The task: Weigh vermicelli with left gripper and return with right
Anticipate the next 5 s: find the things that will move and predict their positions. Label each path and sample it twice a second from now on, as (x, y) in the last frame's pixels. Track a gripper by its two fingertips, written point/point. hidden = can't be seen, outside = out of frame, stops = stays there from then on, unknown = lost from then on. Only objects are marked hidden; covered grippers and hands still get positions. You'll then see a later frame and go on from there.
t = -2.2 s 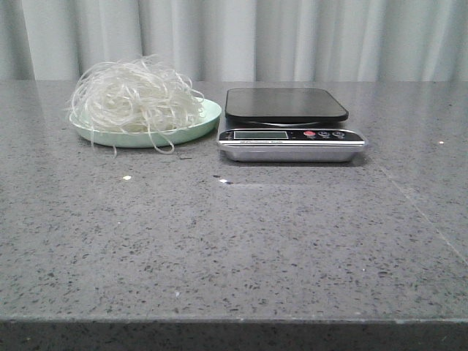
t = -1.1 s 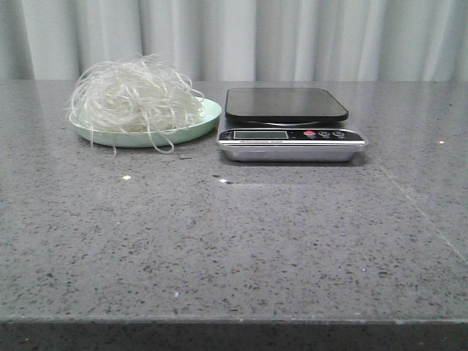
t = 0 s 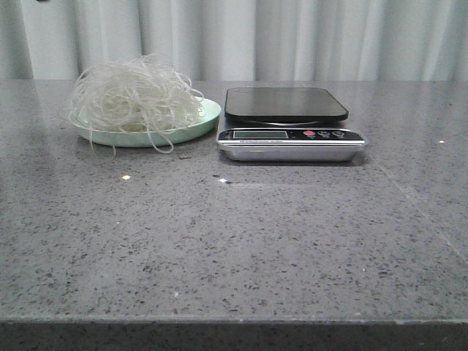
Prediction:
white vermicelli bundle: (136, 99) (137, 101) (144, 85) (248, 57) (273, 69) stops
left gripper: outside (91, 89)/(164, 93) (123, 59)/(157, 63) (229, 24)/(254, 26) (240, 41)/(300, 35) outside outside outside outside outside outside

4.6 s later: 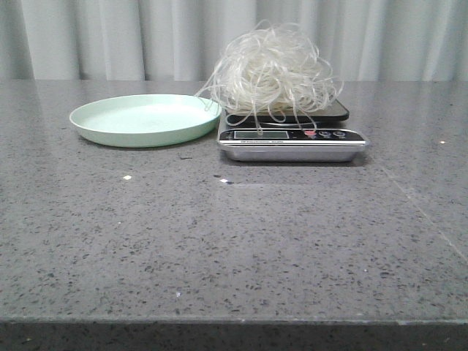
white vermicelli bundle: (274, 72) (274, 72) (274, 72) (275, 71) (248, 72) (154, 89) (152, 97) stops
right gripper: outside outside (246, 2)/(308, 2) (252, 32)/(292, 29) (231, 54)/(254, 49) (135, 68)/(169, 65) (142, 14)/(203, 18) outside outside outside outside

